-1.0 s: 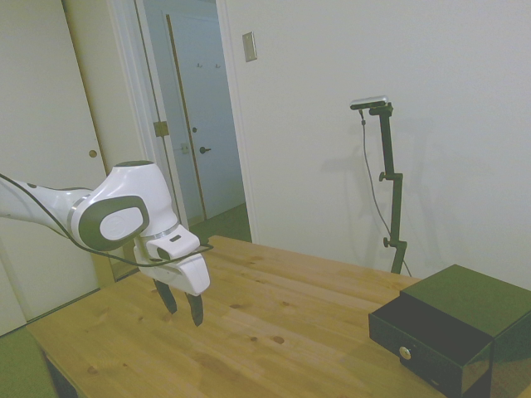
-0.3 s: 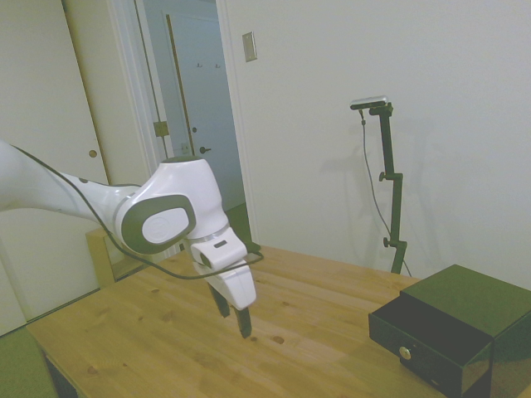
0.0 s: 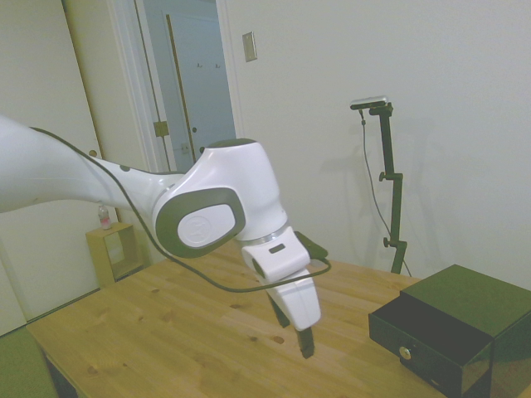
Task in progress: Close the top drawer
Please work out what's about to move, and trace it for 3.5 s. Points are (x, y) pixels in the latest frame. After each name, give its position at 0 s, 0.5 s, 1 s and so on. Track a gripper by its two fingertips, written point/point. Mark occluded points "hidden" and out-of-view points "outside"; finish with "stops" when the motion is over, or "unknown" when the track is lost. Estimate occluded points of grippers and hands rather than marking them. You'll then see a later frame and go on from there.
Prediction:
black drawer with gold knob: (441, 335) (441, 335) (441, 335) (441, 335) (445, 332) (455, 325) (465, 318) (471, 314)
gripper: (306, 349)/(285, 322) (367, 351)/(339, 323) (376, 354)/(346, 326) (379, 347)/(361, 330) (388, 344)/(383, 340) (401, 330)/(401, 330) (421, 325)/(421, 325) (428, 319)/(428, 319)

